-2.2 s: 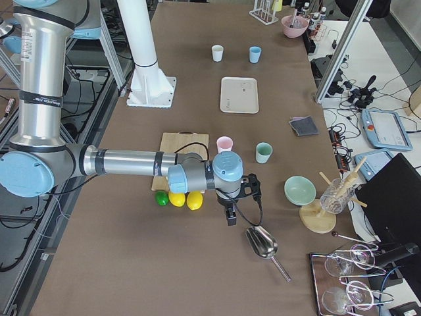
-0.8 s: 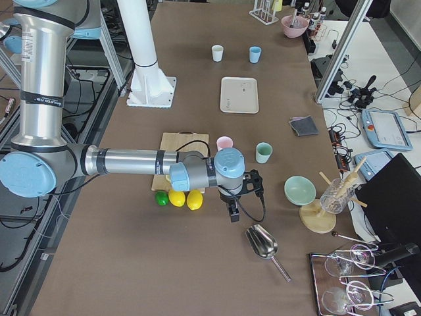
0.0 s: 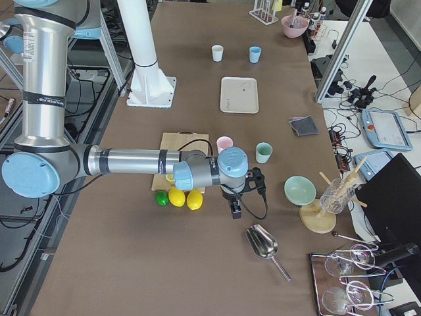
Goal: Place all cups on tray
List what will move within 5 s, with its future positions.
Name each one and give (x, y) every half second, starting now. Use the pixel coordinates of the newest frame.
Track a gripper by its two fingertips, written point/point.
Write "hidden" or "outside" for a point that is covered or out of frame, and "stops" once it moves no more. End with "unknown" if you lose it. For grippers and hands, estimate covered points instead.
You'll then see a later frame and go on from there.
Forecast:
pink cup: (224, 146) (224, 146) (224, 146) (224, 146) (224, 146) (224, 146) (224, 146) (224, 146) (224, 145) (224, 141) (227, 131)
robot's left gripper: outside outside outside (236, 2)/(234, 6) (231, 20)/(230, 24) (225, 32)/(224, 36) (224, 34)/(222, 39) (223, 34)/(221, 39) (220, 36)/(218, 41) (218, 39)/(217, 44) (218, 43)/(218, 47)
robot's right gripper: (229, 191)/(234, 213) (229, 190)/(235, 212) (233, 186)/(240, 207) (234, 170)/(244, 190) (229, 148)/(237, 166) (225, 137)/(231, 154) (225, 139)/(230, 153) (228, 143)/(231, 155) (226, 146)/(228, 154) (226, 147)/(226, 147) (231, 134)/(231, 134)

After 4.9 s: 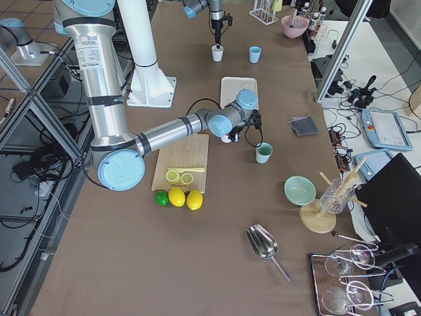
pink cup: (226, 133) (228, 120) (230, 107) (232, 101) stops
green cup: (264, 153) (264, 153) (264, 153) (264, 153) (264, 153) (264, 153) (264, 153) (264, 153) (264, 148) (265, 140) (265, 133)
cream cup: (217, 53) (220, 57) (223, 60) (226, 64) (229, 69) (232, 74) (234, 77) stops
robot's left gripper: (218, 42)/(217, 46) (218, 48)/(218, 48) (221, 52)/(221, 52) (230, 62)/(230, 62) (234, 69)/(234, 69) (235, 63)/(234, 68) (244, 45)/(242, 52) (253, 36)/(251, 42) stops
robot's right gripper: (229, 137)/(229, 138) (233, 118)/(233, 118) (231, 105)/(231, 106) (232, 103)/(232, 104) (233, 103)/(233, 103) (240, 96)/(241, 107) (261, 116)/(262, 132) (271, 144)/(274, 158) (265, 149)/(267, 163) (261, 153)/(262, 161) (264, 138)/(264, 139)

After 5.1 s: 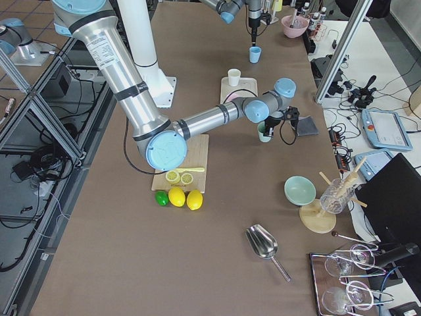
green cup: (265, 132) (257, 110) (252, 101) (250, 101) stops
blue cup: (255, 55) (255, 55) hidden hidden hidden hidden hidden (249, 80) stops
robot's left gripper: (254, 38)/(253, 44) (252, 44)/(252, 48) (253, 48)/(253, 49) (252, 56)/(252, 56) (248, 69)/(248, 69) (251, 62)/(251, 66) (252, 37)/(251, 43) (252, 13)/(248, 19) (243, 1)/(239, 6) stops
robot's right gripper: (264, 135)/(265, 135) (257, 109)/(257, 110) (247, 100)/(247, 100) (245, 100)/(245, 101) (249, 94)/(247, 104) (255, 97)/(253, 111) (265, 124)/(266, 140) (266, 170)/(271, 189) (261, 200)/(267, 222) stops

